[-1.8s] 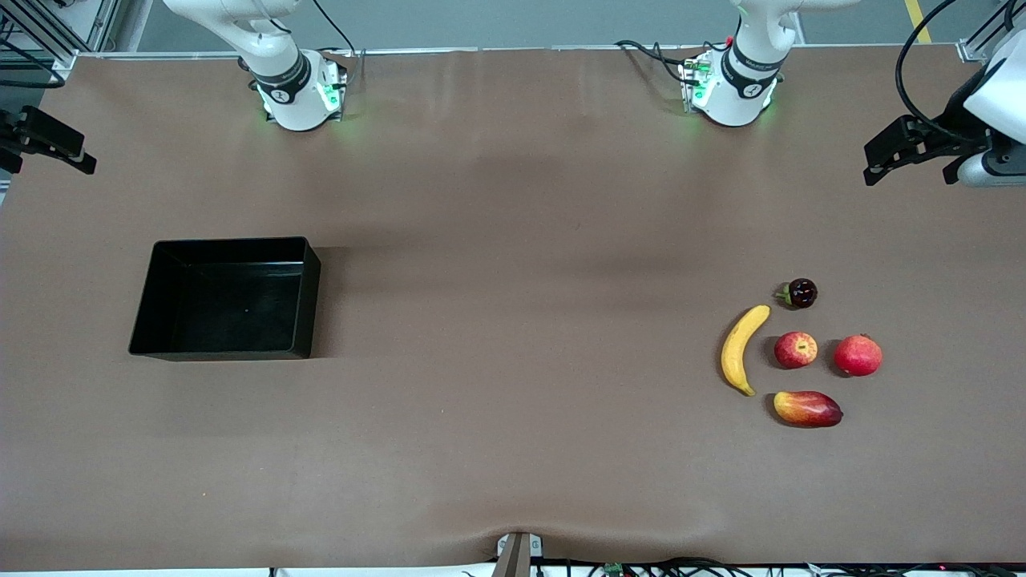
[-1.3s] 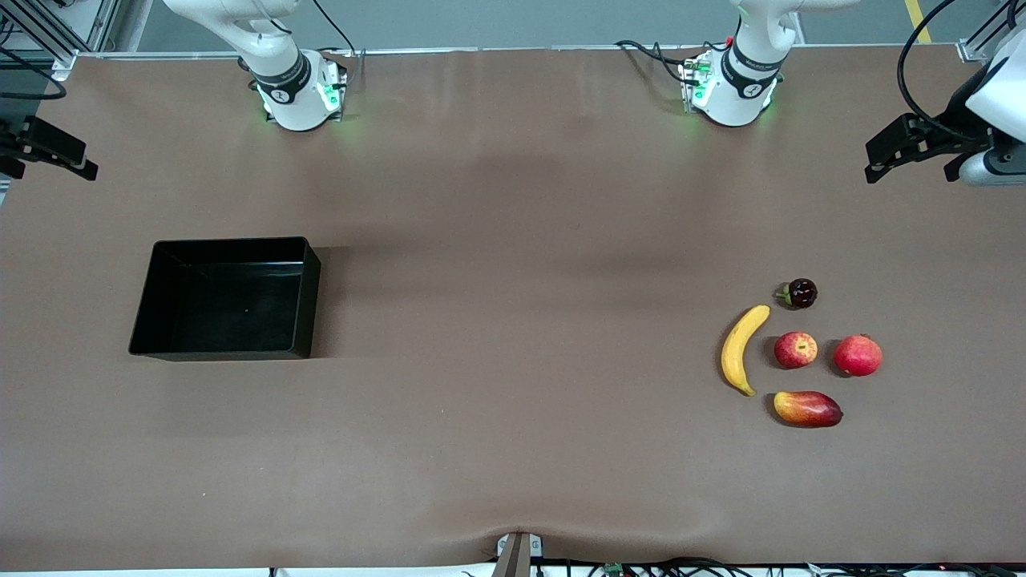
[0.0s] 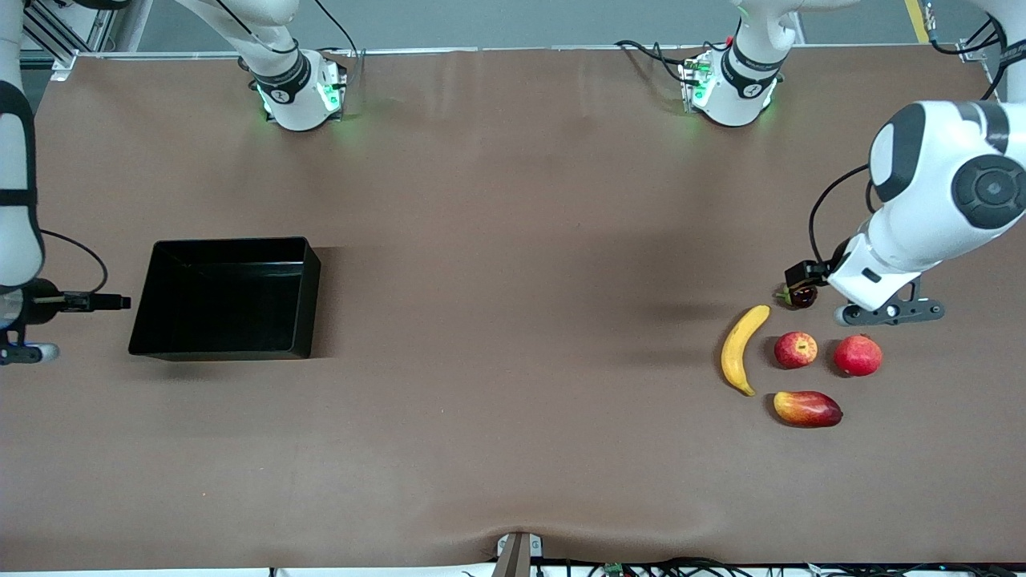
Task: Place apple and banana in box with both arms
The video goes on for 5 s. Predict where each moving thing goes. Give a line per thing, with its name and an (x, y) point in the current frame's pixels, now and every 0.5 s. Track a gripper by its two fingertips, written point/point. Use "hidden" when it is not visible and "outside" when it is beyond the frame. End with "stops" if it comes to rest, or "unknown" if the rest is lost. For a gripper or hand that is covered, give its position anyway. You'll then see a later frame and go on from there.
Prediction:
black box: (226, 298) (226, 298) (228, 293) (245, 291) (306, 291) (434, 280) (523, 274) (543, 276) stops
red-yellow apple: (795, 349) (795, 349) (795, 349) (795, 349) (795, 349) (795, 350) (785, 339) (771, 324) hidden hidden hidden
robot's left gripper: (794, 287)/(849, 283) (788, 314)/(837, 310) (786, 336)/(832, 330) (784, 350)/(831, 346) (782, 353)/(826, 349) (782, 352)/(815, 349) (774, 351)/(809, 349) (704, 304)/(742, 299) (591, 258)/(625, 247) (561, 257)/(591, 245) (561, 269)/(592, 256)
robot's right gripper: (78, 302)/(122, 303) (113, 310)/(149, 304) (145, 304)/(151, 303) (149, 298)/(151, 298) (217, 301)/(220, 301) (362, 290)/(365, 290) (449, 283)/(451, 282) (457, 284)/(466, 284) (363, 287)/(408, 292) (221, 284)/(271, 300) (61, 239)/(120, 258)

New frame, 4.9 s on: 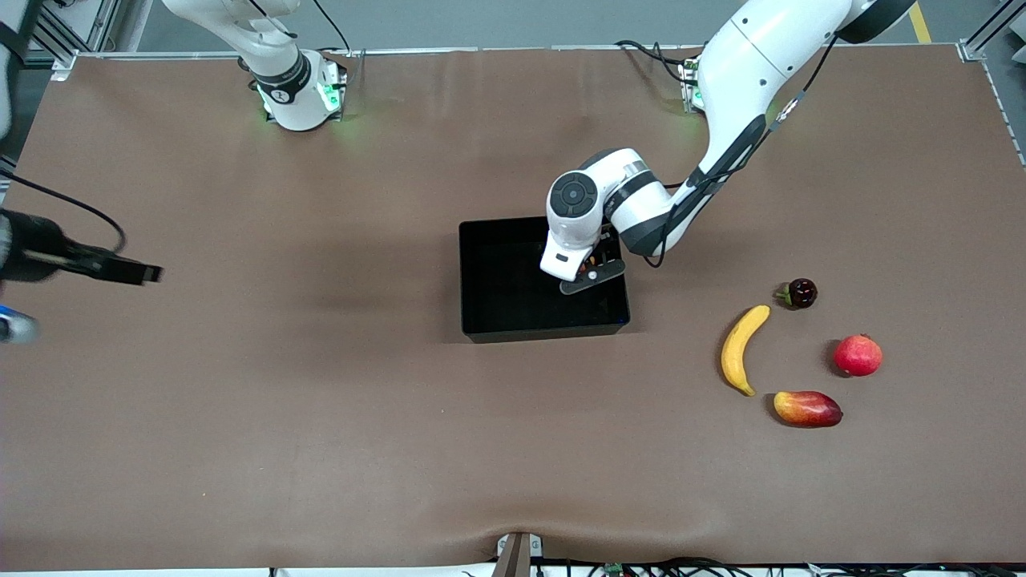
yellow banana: (741, 348) (741, 348) (741, 348) (741, 348) (741, 348) (702, 329) (663, 311) (618, 290) (554, 276) (526, 279) hidden
robot's left gripper: (562, 267)/(591, 255) (565, 277)/(605, 259) (643, 298)/(693, 282) (703, 323)/(751, 327) (713, 339)/(756, 351) (726, 344)/(748, 350) (689, 330)/(707, 333) (599, 297)/(617, 293) (534, 283)/(551, 277) (503, 283)/(518, 277) (504, 292)/(519, 286)
robot's right gripper: (97, 255)/(150, 273) (18, 191)/(85, 205) (21, 177)/(89, 183) (41, 177)/(108, 178) (5, 163)/(79, 163) (2, 162)/(76, 163) stops

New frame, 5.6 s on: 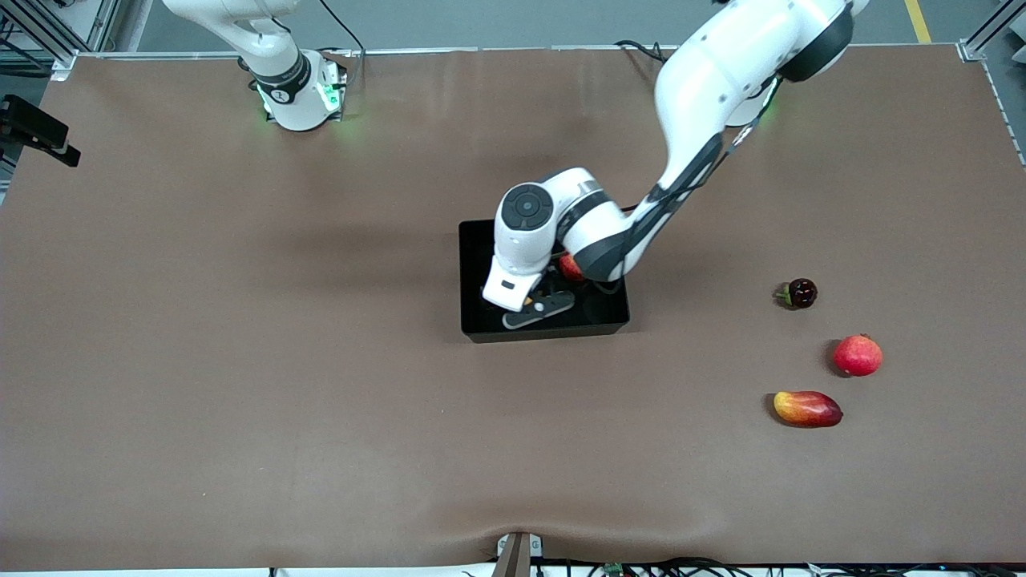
robot's left gripper: (499, 307)/(538, 293) (647, 327)/(702, 312) (798, 287)/(865, 276) (849, 218)/(923, 209) (869, 176)/(940, 168) (868, 167)/(939, 160) stops

